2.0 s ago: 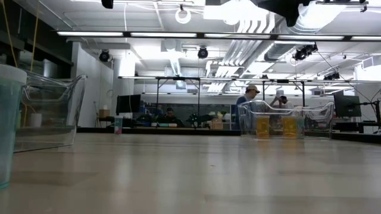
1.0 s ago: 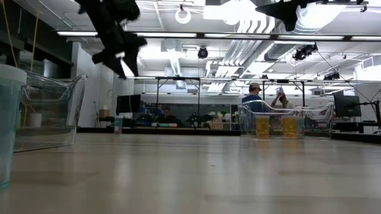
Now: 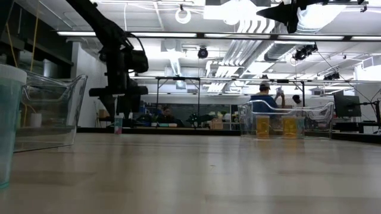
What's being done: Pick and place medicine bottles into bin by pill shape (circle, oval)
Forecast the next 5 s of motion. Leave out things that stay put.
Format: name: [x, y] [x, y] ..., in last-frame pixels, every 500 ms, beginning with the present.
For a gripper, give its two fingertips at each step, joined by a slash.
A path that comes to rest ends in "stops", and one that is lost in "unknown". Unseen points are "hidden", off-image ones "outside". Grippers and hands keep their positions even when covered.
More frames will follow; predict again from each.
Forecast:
small teal medicine bottle: [118, 125] [122, 114] [126, 102] [129, 93] hidden hidden hidden hidden hidden hidden hidden
robot's left gripper: [112, 115]/[125, 115] [115, 115]/[123, 116] [116, 115]/[121, 115] [127, 69]/[131, 65] outside outside outside [36, 87]/[21, 86] [37, 97]/[18, 96] [39, 103]/[14, 100] outside
robot's right gripper: outside/[256, 14] outside/[256, 14] outside/[256, 14] outside/[256, 14] outside/[255, 11] outside/[255, 10] outside/[255, 11] outside/[253, 18] [247, 4]/[248, 23] [247, 2]/[247, 21] outside/[247, 18]

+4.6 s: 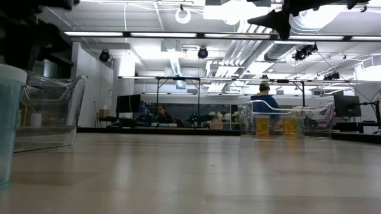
robot's left gripper: [47, 89]/[24, 82] outside outside outside outside outside outside outside outside outside [40, 79]/outside
robot's right gripper: [247, 2]/[248, 21] outside/[246, 16] outside/[246, 12] outside/[246, 9] outside/[361, 25] outside outside outside [276, 2]/[286, 20] [237, 9]/[244, 28] [238, 15]/[246, 32]

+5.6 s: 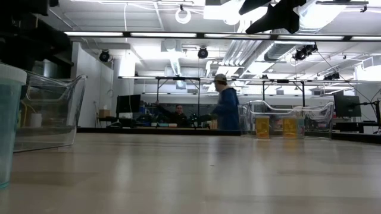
small teal medicine bottle: hidden hidden hidden [53, 13] [146, 26] [191, 31] [197, 29] [198, 28] [206, 23] [229, 11] [245, 9]
robot's left gripper: [43, 106]/[2, 109] [36, 112]/outside [27, 113]/[8, 115] [74, 11]/[66, 3] [163, 19]/[164, 15] [188, 30]/[190, 25] [192, 24]/[193, 20] [192, 24]/[193, 20] [188, 14]/[191, 6] outside outside
robot's right gripper: [239, 16]/[246, 33] [239, 15]/[246, 33] [239, 15]/[246, 33] outside/[227, 11] [205, 5]/[207, 21] [198, 27]/[203, 38] [198, 28]/[202, 38] [198, 30]/[200, 34] [203, 27]/[204, 31] [231, 14]/[232, 19] [240, 5]/[241, 11]

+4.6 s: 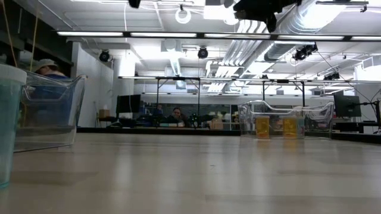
small teal medicine bottle: [234, 8] [248, 10] [270, 65] [281, 111] [286, 133] stops
robot's right gripper: [234, 11]/[235, 16] [240, 5]/[241, 11] [268, 71]/[272, 72] [279, 113]/[284, 113] [274, 112]/[285, 113] [252, 18]/[256, 32] outside/[255, 12] outside/[258, 9] outside outside outside

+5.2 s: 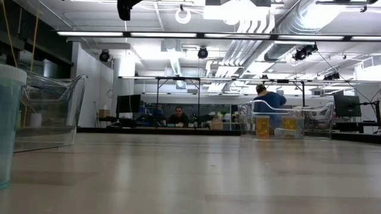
robot's left gripper: outside outside outside outside outside outside outside outside outside outside [64, 1]/outside
robot's right gripper: outside [344, 21]/[345, 29] outside outside outside outside outside outside outside/[243, 2] outside/[244, 5] outside/[244, 9]

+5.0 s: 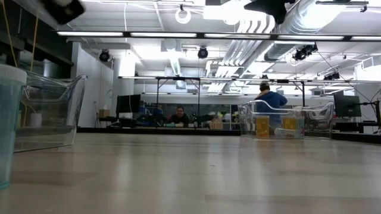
robot's left gripper: [64, 1]/outside outside outside [37, 33]/outside outside outside outside outside outside stops
robot's right gripper: outside/[244, 9] [246, 0]/[246, 15] [248, 8]/[249, 21] [248, 7]/[249, 21] [248, 6]/[248, 20] [247, 4]/[248, 18] outside/[254, 12] outside outside outside outside

